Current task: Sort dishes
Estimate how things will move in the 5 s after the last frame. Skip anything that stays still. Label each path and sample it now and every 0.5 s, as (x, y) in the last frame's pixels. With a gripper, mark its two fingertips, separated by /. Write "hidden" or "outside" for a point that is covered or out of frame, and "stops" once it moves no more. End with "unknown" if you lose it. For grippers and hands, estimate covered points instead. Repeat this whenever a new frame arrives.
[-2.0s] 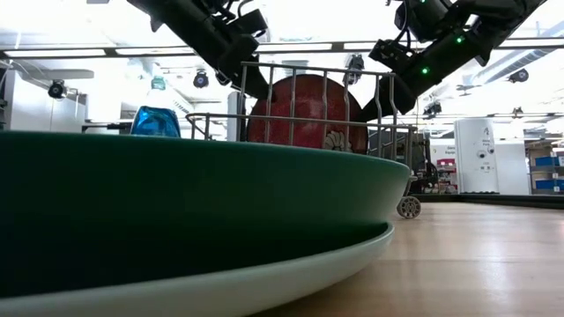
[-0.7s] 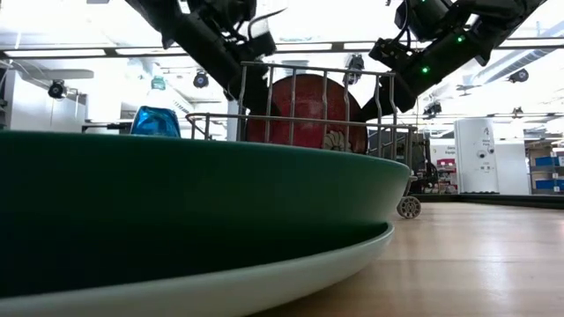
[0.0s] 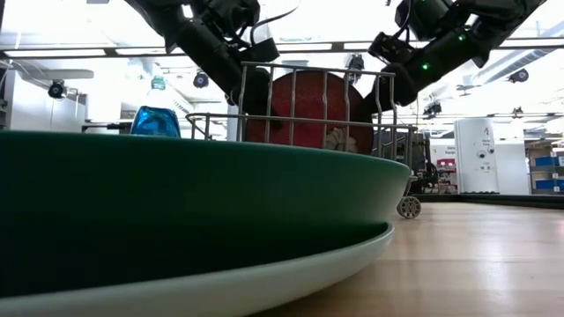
red plate with daisies: (309, 137) (309, 137) (308, 132) (308, 122) (309, 118) (311, 116) (312, 114) (312, 118) (310, 133) stops
robot's left gripper: (280, 125)/(280, 125) (283, 121)/(284, 122) (282, 110)/(285, 111) (278, 93)/(280, 94) (259, 61)/(260, 60) (242, 57)/(244, 57) (229, 34)/(230, 33) (226, 41)/(228, 40) (223, 55)/(224, 55) stops
robot's right gripper: (347, 118)/(348, 117) (344, 111)/(345, 111) (342, 103)/(342, 103) (341, 95)/(341, 95) (342, 91)/(342, 91) (343, 77)/(343, 77) (346, 81)/(346, 81) (345, 88)/(345, 88) (342, 105)/(342, 105) stops

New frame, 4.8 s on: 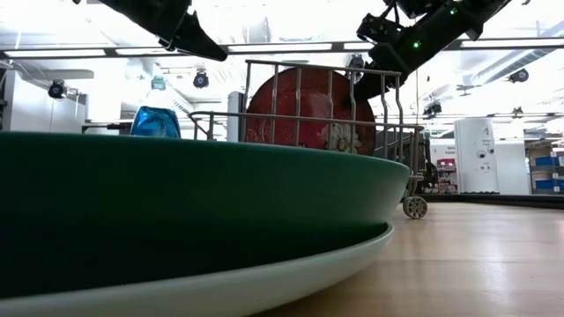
robot's left gripper: (224, 58)/(225, 57) (225, 62)/(226, 62) (225, 64)/(227, 63) (225, 64)/(226, 63) (225, 64)/(226, 64) (225, 64)/(226, 64) (221, 73)/(222, 74) (221, 67)/(223, 67) (211, 55)/(211, 51) (162, 59)/(153, 48) (82, 54)/(57, 35)
robot's right gripper: (343, 105)/(343, 105) (342, 105)/(342, 105) (342, 105)/(342, 105) (341, 105)/(342, 104) (339, 102)/(342, 102) (335, 92)/(340, 94) (344, 92)/(348, 94) (372, 88)/(375, 92) (406, 58)/(408, 71) (454, 68)/(456, 89) (473, 79)/(476, 110)

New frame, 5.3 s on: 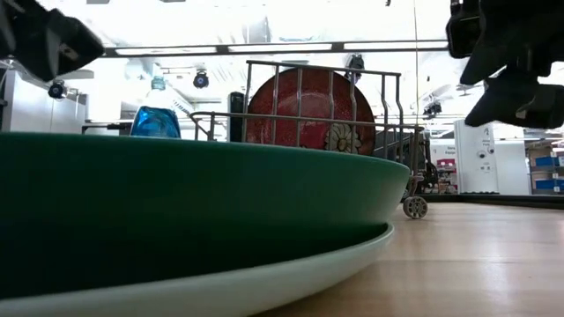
dark green plate: (167, 210) (167, 210) (167, 210) (159, 208) (203, 97) (326, 0) (326, 0) (305, 0) (273, 15) (256, 78) (251, 102)
pale blue-grey plate: (167, 269) (167, 269) (167, 269) (164, 269) (256, 273) stops
robot's left gripper: (43, 76)/(9, 57) outside outside outside (3, 148)/outside outside outside outside outside outside outside
robot's right gripper: (464, 86)/(468, 123) (398, 116)/(414, 155) (342, 180)/(369, 200) (321, 196)/(337, 204) (314, 157)/(314, 157) (319, 26)/(319, 26) outside outside outside outside (247, 34)/(247, 34)

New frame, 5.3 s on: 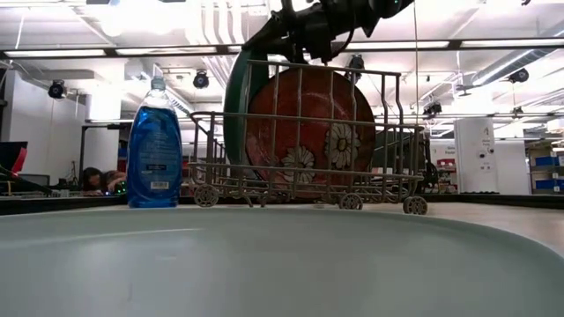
dark green plate: (248, 117) (240, 122) (231, 127) (226, 130) stops
robot's left gripper: outside outside outside outside outside outside outside (200, 10)/(206, 4) (193, 39)/(201, 36) (191, 53)/(200, 50) (192, 63)/(200, 61)
robot's right gripper: (243, 48)/(243, 48) (243, 50)/(242, 47) (244, 53)/(240, 42) (241, 40)/(237, 26) outside outside (349, 17)/(352, 19) (352, 25)/(354, 26) (352, 31)/(355, 32) stops

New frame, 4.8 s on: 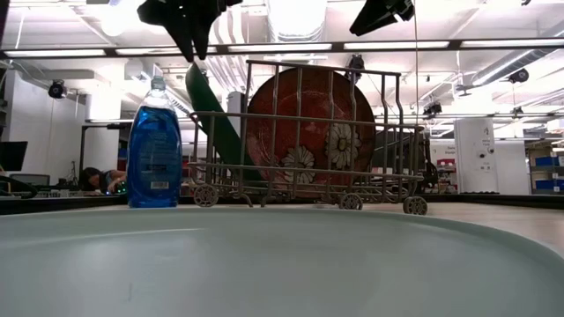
dark green plate: (226, 130) (226, 130) (226, 130) (226, 130) (226, 130) (226, 129) (226, 129) (226, 124) (226, 116) stops
robot's left gripper: (192, 62)/(200, 60) (191, 63)/(203, 60) (189, 63)/(205, 60) (187, 67)/(202, 65) (193, 75)/(207, 74) (195, 81)/(204, 82) (196, 81)/(204, 81) (205, 69)/(212, 68) (210, 59)/(217, 58) (220, 61)/(227, 60) (219, 63)/(226, 62)
robot's right gripper: (352, 32)/(357, 35) (352, 33)/(357, 35) (353, 34)/(358, 36) (354, 35)/(359, 38) (354, 35)/(359, 38) (355, 36)/(359, 38) (355, 36)/(359, 38) (355, 36)/(359, 38) (355, 37)/(360, 39) (356, 38)/(361, 41) (356, 47)/(362, 50)

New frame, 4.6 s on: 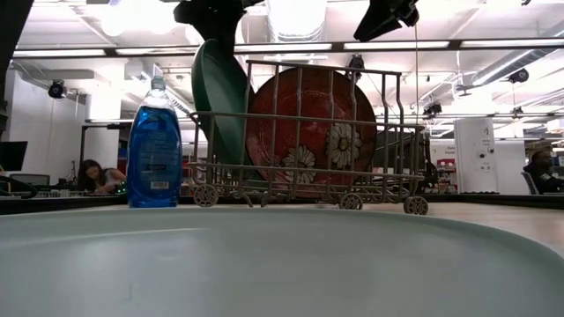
dark green plate: (228, 114) (228, 114) (227, 124) (226, 134) stops
robot's right gripper: (356, 38)/(361, 41) (357, 50)/(362, 53) (354, 55)/(360, 57) (354, 57)/(360, 60) (354, 57)/(360, 60) (355, 62)/(361, 64) stops

